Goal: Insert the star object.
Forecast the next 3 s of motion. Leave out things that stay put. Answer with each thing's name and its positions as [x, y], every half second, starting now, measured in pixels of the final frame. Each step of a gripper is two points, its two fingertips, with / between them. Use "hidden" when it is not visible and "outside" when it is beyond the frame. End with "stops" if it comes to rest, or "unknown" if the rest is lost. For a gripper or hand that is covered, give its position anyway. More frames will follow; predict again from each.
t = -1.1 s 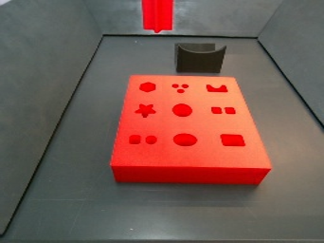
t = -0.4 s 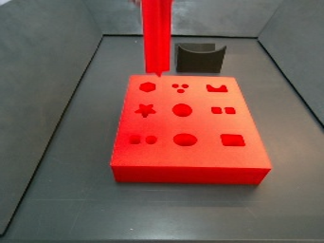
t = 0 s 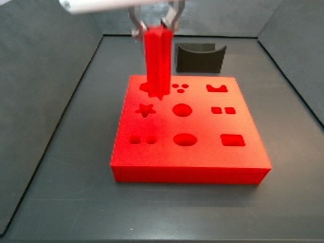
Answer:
red star peg: [158, 62] [148, 79] [141, 86] [143, 87] [143, 88] [141, 92] [141, 98]
gripper: [167, 50]/[143, 55] [156, 66]/[134, 70] [150, 73]/[127, 77] [153, 74]/[131, 78] [153, 74]/[131, 77] [150, 80]/[128, 82] [153, 92]/[132, 93]

